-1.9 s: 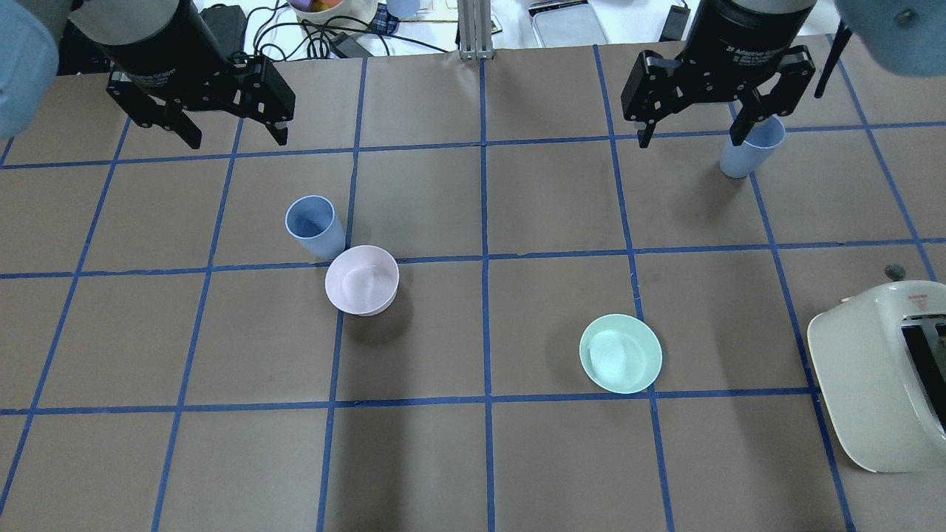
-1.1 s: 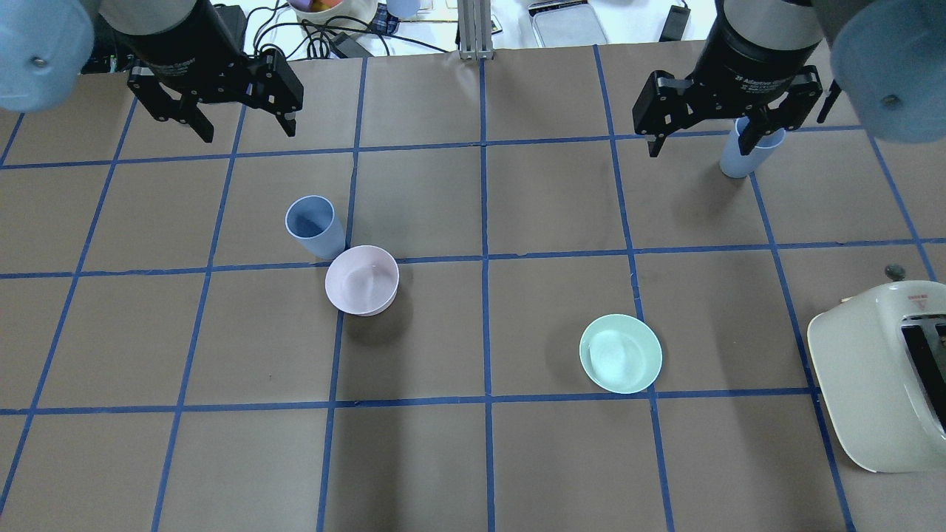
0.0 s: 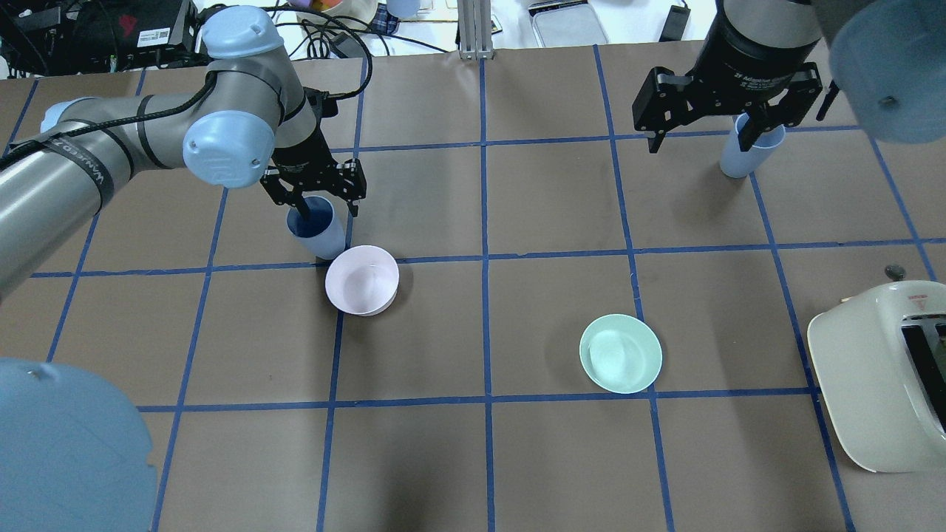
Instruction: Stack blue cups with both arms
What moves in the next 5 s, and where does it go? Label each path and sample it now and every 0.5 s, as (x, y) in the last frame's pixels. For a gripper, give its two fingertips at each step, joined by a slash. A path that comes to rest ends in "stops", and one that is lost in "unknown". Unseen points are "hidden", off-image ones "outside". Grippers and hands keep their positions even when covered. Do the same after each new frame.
blue cup: (315, 226) (320, 223) (352, 183) (418, 194) (456, 201) (474, 199) (489, 198) stops
robot's left gripper: (308, 215)/(354, 211) (330, 213)/(339, 212) (361, 163)/(364, 162) (445, 184)/(448, 183) (492, 187)/(495, 186) (495, 184)/(508, 181) (437, 156)/(494, 139) (340, 141)/(411, 131) (278, 157)/(354, 152) (248, 161)/(325, 155) (243, 160)/(322, 154)
robot's right gripper: (656, 145)/(738, 144) (655, 145)/(738, 144) (656, 145)/(738, 144) (656, 146)/(738, 145) (656, 147)/(739, 146) (656, 146)/(739, 145) (656, 147)/(739, 146) (656, 147)/(738, 145) (664, 141)/(740, 142) (695, 101)/(761, 101) (751, 84)/(809, 84)

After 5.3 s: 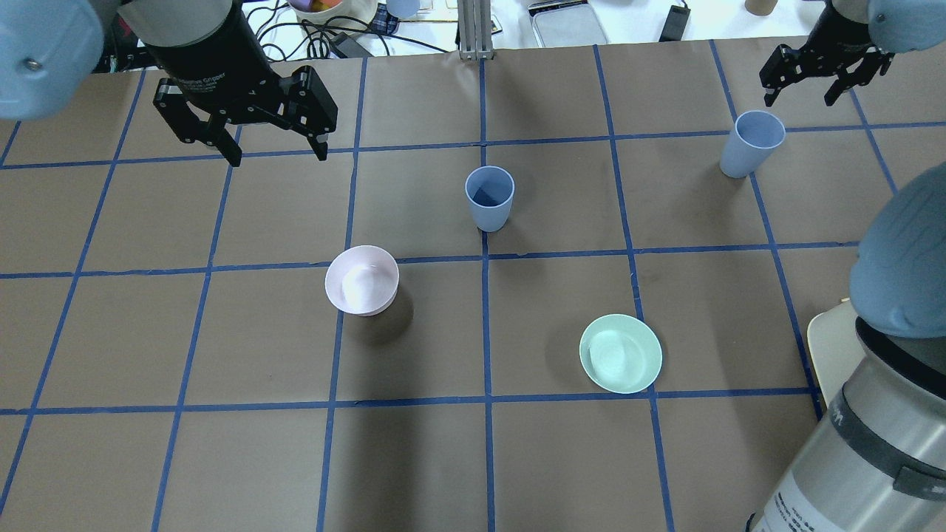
blue cup: (751, 143) (751, 143) (751, 143) (749, 128) (733, 108) (613, 87) (513, 115) (490, 141) (488, 160) (488, 165) (488, 170)
robot's right gripper: (771, 99)/(828, 99) (768, 125)/(822, 125) (759, 139)/(802, 139) (777, 137)/(780, 137) (762, 101)/(765, 101) (636, 86)/(639, 86) (535, 116)/(538, 116) (516, 141)/(519, 141) (515, 160)/(518, 161) (513, 162)/(515, 163) (507, 157)/(528, 160)

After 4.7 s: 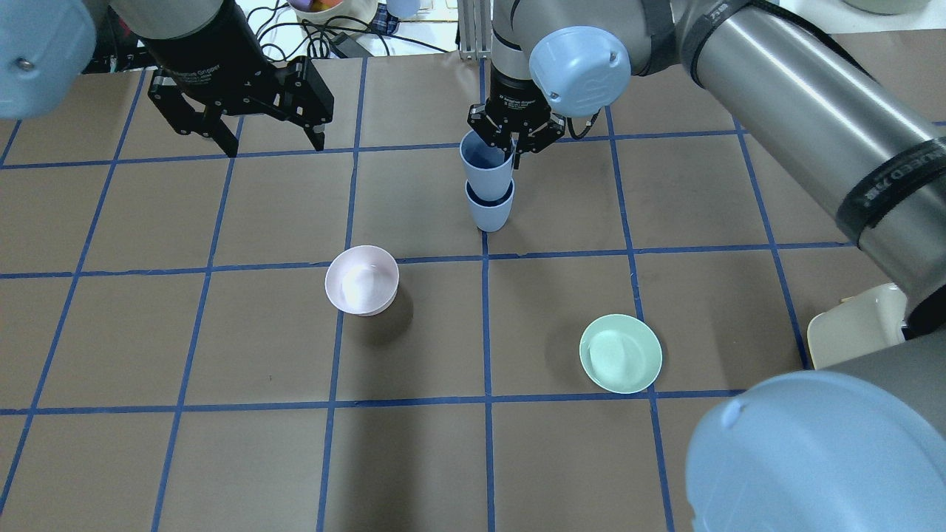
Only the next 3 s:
robot's right gripper: (512, 163)/(517, 163) (508, 135)/(550, 141) (597, 69)/(662, 70) (649, 118)/(725, 111) (659, 141)/(737, 132) (668, 111)/(749, 104) (670, 104)/(753, 104)

